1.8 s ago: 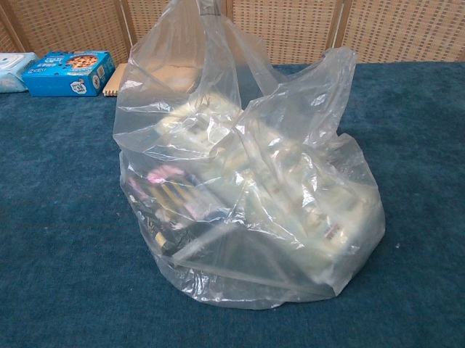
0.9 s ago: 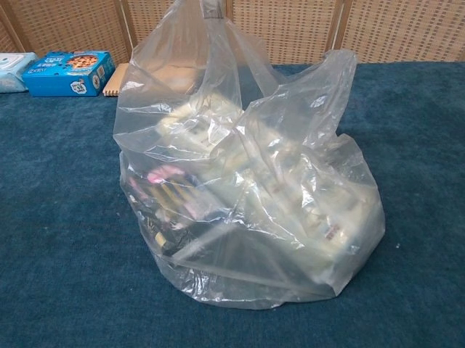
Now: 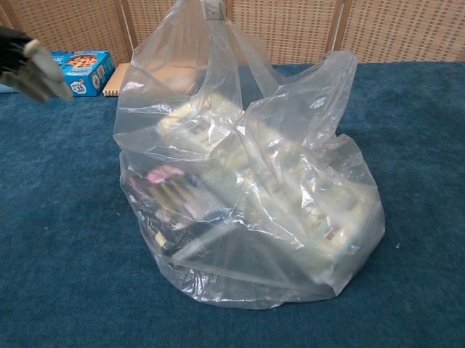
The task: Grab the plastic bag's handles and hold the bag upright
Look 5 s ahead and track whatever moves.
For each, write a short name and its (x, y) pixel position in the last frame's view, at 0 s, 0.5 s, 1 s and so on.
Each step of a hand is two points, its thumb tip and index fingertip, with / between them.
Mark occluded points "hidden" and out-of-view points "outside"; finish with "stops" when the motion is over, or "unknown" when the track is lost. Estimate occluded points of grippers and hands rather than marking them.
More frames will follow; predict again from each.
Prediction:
translucent plastic bag: (246, 173) (246, 173) (246, 173) (246, 173) (246, 173) (247, 171) (246, 166) (245, 159) stops
left robot hand: (11, 58)/(62, 78) (105, 25)/(177, 55) (113, 16)/(178, 45) (149, 1)/(205, 21) (189, 1)/(243, 20) (213, 1)/(250, 12) (218, 0)/(238, 4) outside outside outside outside
right robot hand: outside outside outside outside outside outside outside outside (438, 91)/(423, 17) (384, 79)/(375, 10) (348, 74)/(336, 10)

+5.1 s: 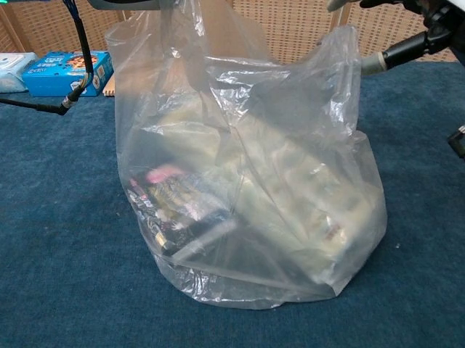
translucent plastic bag: (245, 156) (247, 151) (254, 144) (257, 141) (260, 142) (261, 146) (264, 146) (266, 145) (262, 146) (260, 146) (253, 141)
pale yellow tissue pack: (270, 185) (270, 184) (268, 178) (265, 175) (263, 175) (264, 176) (264, 177) (264, 178) (265, 181) (265, 182) (260, 176)

